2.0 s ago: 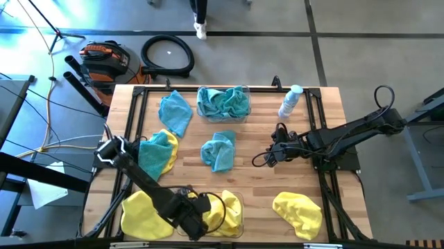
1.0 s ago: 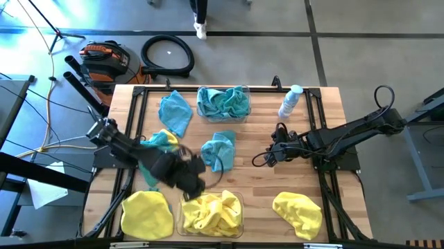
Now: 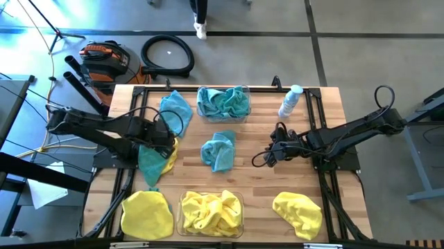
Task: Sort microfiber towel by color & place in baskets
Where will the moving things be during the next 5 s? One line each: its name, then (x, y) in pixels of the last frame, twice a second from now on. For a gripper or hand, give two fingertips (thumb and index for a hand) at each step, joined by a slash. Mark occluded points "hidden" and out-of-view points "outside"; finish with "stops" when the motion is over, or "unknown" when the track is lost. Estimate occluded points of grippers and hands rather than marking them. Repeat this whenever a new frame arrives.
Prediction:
teal towel: (154, 157) (156, 157) (158, 157) (166, 149) (192, 111) (211, 98) (215, 101) (214, 105) stops
robot's left gripper: (160, 141)/(164, 144) (155, 145)/(157, 149) (154, 149)/(154, 149) (171, 134)/(171, 134) (186, 98)/(186, 98) (203, 82)/(203, 82) (207, 89)/(207, 89) (213, 105)/(213, 105) (213, 113)/(213, 113) (214, 113)/(216, 114) (212, 107)/(215, 108)

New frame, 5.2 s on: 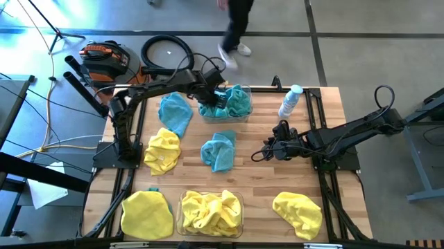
yellow towel: (299, 214) (299, 214) (299, 214) (299, 214) (299, 214) (299, 214) (296, 212) (289, 206) (263, 201) (220, 199) (215, 207)
hand on the left: (226, 7)/(223, 10) (245, 40)/(241, 44) (252, 46)/(248, 50) (257, 46)/(253, 50) (260, 47)/(256, 51) (262, 48)/(259, 52) stops
robot's left gripper: (213, 104)/(215, 105) (217, 116)/(219, 118) (212, 152)/(213, 155) (192, 155)/(193, 158) (186, 158)/(186, 161) (186, 158)/(186, 161) (185, 159)/(186, 162) stops
robot's right gripper: (264, 142)/(268, 140) (264, 145)/(268, 142) (266, 160)/(268, 156) (272, 174)/(275, 171) (289, 184)/(291, 182) (300, 201)/(306, 196) (297, 211)/(304, 204) (300, 214)/(301, 214) (278, 201)/(278, 201) (226, 201)/(227, 201) (217, 212)/(217, 212)

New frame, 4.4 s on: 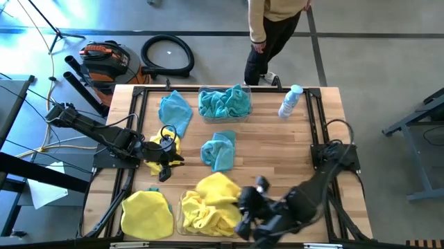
yellow towel: (221, 197) (216, 206) (213, 211) stops
hand on the left: (264, 49)/(262, 53) (264, 49)/(261, 53) (264, 50)/(261, 54) (265, 53)/(261, 57) (271, 58)/(267, 62) outside outside outside outside outside outside
robot's left gripper: (184, 161)/(184, 165) (184, 161)/(184, 165) (183, 162)/(184, 165) (183, 161)/(183, 165) (181, 162)/(181, 165) (180, 162)/(180, 165) (184, 160)/(184, 163) (198, 154)/(199, 157) (213, 143)/(215, 145) (214, 147)/(216, 149) (217, 146)/(217, 146)
robot's right gripper: (235, 200)/(235, 200) (217, 210)/(217, 210) (219, 217)/(219, 217) (217, 219)/(219, 216) (216, 219)/(219, 211) (231, 207)/(236, 199) (251, 196)/(255, 190) (268, 181)/(271, 177) (274, 175)/(277, 171) stops

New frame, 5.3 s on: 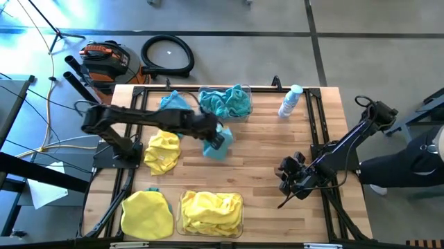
light blue towel: (217, 142) (221, 116) (221, 98) (217, 103) (219, 105) stops
hand on the left: outside outside outside outside (415, 133)/(409, 129) outside (438, 150)/(434, 146) (440, 150)/(436, 146) (439, 151)/(435, 146) (437, 148)/(433, 144) (436, 147)/(431, 143)
robot's left gripper: (217, 134)/(217, 134) (217, 102)/(217, 102) (218, 82)/(218, 82) (226, 92)/(226, 92) (228, 105)/(228, 105) (227, 101)/(231, 103) (227, 104)/(232, 105) (227, 105)/(232, 105) (226, 111)/(232, 112) (227, 101)/(233, 101) (227, 106)/(232, 109)
robot's right gripper: (276, 174)/(278, 170) (276, 173)/(278, 169) (275, 172)/(278, 168) (273, 164)/(276, 161) stops

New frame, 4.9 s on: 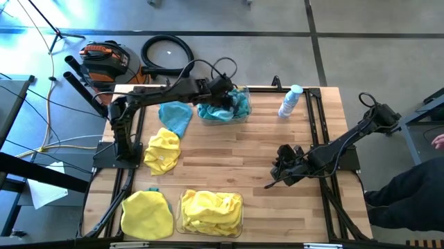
yellow towel: (147, 216) (147, 216) (147, 216) (147, 216) (147, 216) (147, 216) (147, 216) (147, 216) (146, 218) (153, 200) (168, 206)
robot's left gripper: (227, 101)/(232, 103) (227, 130)/(230, 134) (219, 147)/(221, 151) (194, 155)/(196, 158) (160, 172)/(162, 175) (153, 176)/(154, 183) (147, 184)/(147, 194) (148, 196)/(147, 203) (143, 206)/(143, 206) (148, 197)/(148, 197) (158, 200)/(158, 200)

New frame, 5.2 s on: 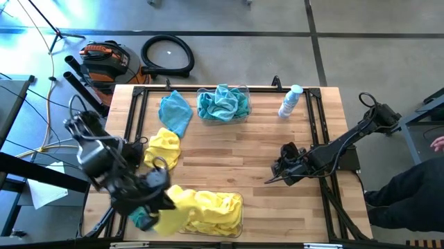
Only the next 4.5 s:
yellow towel: (175, 210) (200, 213) (204, 206) (209, 208) stops
robot's left gripper: (175, 206)/(175, 206) (208, 211)/(209, 211) (204, 218)/(204, 218) (212, 217)/(215, 217) (212, 217)/(218, 218) (207, 214)/(213, 215) (197, 189)/(203, 191) (184, 157)/(190, 160) (176, 137)/(180, 140) (177, 127)/(179, 131)

